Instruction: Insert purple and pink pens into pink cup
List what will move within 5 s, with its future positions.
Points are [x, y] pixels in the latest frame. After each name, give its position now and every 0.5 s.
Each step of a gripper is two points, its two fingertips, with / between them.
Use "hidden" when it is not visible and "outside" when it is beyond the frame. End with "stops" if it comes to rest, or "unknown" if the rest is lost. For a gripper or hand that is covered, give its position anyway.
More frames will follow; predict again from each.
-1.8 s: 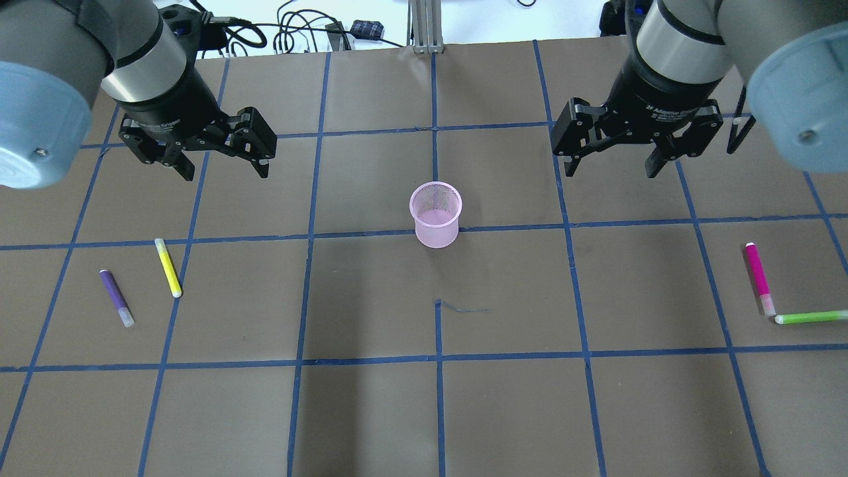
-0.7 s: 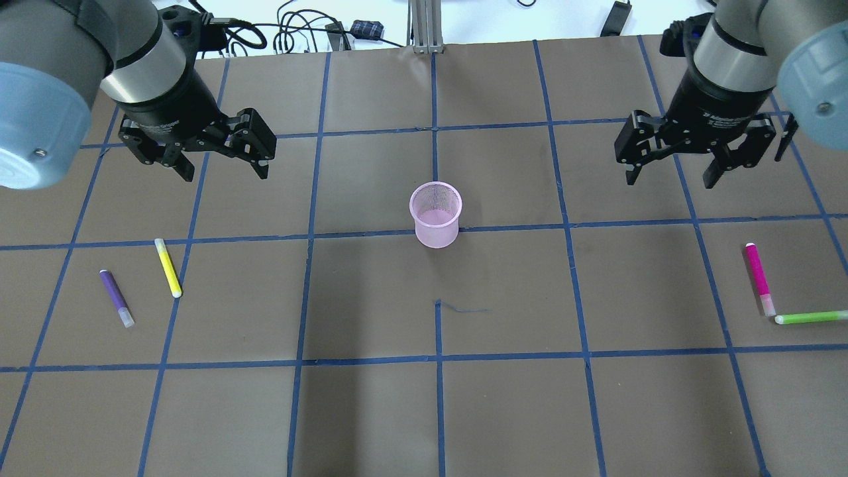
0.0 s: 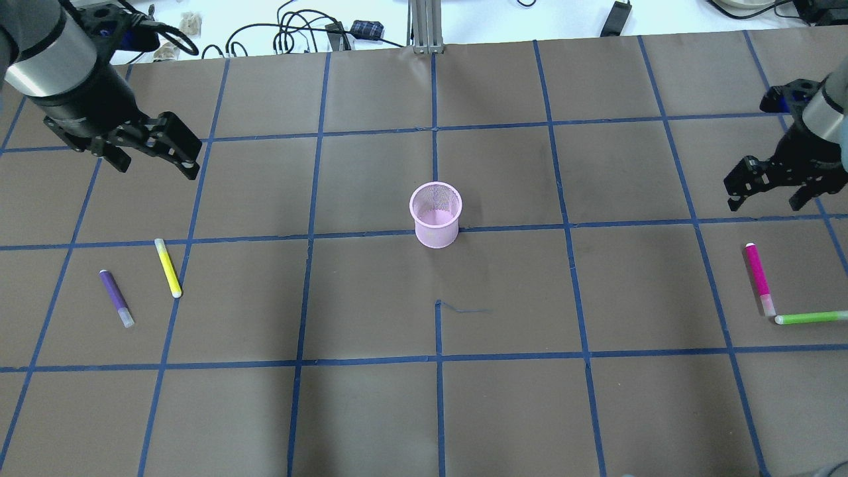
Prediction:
pink pen: [761, 280] [761, 280] [761, 280] [761, 280] [759, 267] [758, 247] [735, 219] [631, 155] hidden hidden hidden
purple pen: [117, 298] [117, 298] [117, 298] [117, 298] [117, 298] [117, 298] [117, 298] [117, 297] [123, 285] [125, 271] [124, 249]
robot's left gripper: [134, 168]/[197, 174] [66, 179]/[116, 197] [46, 205]/[76, 233] [62, 219]/[63, 261] [99, 218]/[79, 262] [126, 232]/[98, 272] [128, 249]/[100, 287] [125, 256]/[106, 283] [117, 267]/[114, 272] [104, 257]/[101, 261] [89, 241]/[87, 246]
robot's right gripper: [730, 204]/[788, 204] [746, 237]/[798, 239] [744, 252]/[777, 253] [745, 254]/[775, 256] [744, 257]/[769, 259] [756, 249]/[765, 249] [737, 192]/[747, 191] [596, 122]/[606, 119] [437, 113]/[447, 109] [399, 125]/[409, 122] [410, 146]/[419, 144]

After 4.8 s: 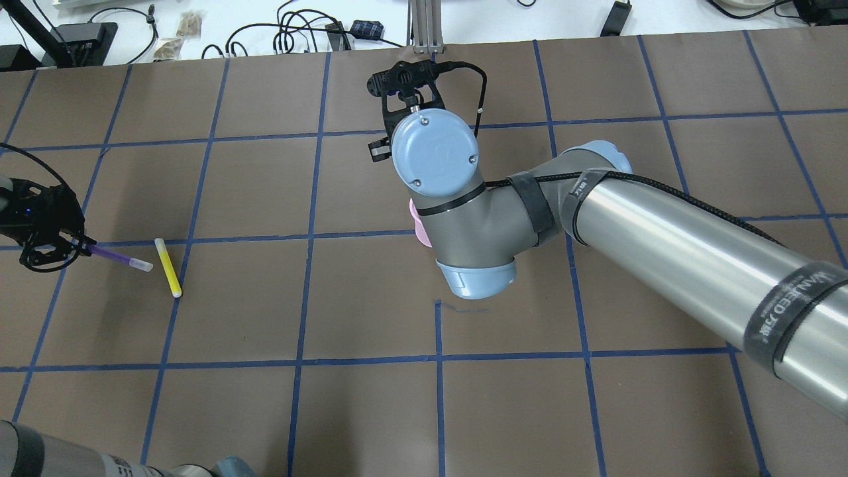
purple pen: [117, 257] [139, 232] [177, 209] [245, 189] hidden hidden hidden hidden hidden hidden hidden
robot's left gripper: [93, 248]/[91, 252] [96, 225]/[95, 229] [130, 208]/[129, 213] [195, 190]/[196, 195] [286, 182]/[288, 188] [338, 183]/[339, 189] [354, 181]/[354, 187] [384, 193]/[384, 199] [404, 206]/[403, 212] [409, 197]/[407, 215] [403, 153]/[404, 201]
robot's right gripper: [405, 136]/[415, 134] [422, 162]/[431, 160] [426, 151]/[454, 148] [482, 87]/[534, 83] [531, 132]/[594, 126] [554, 150]/[621, 142] [581, 144]/[649, 135] [622, 135]/[692, 129] [628, 139]/[697, 134] stops

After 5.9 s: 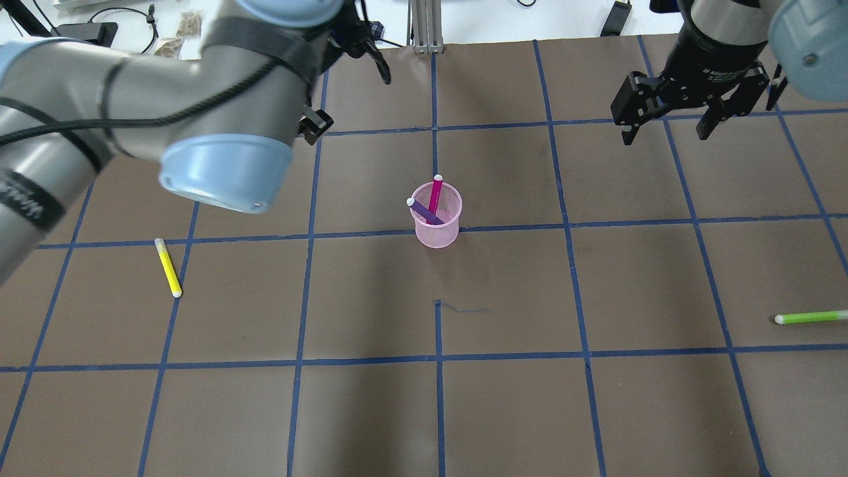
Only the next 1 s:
robot's left gripper: [258, 92]/[297, 131] [188, 161]/[238, 173] [199, 190]/[249, 187]

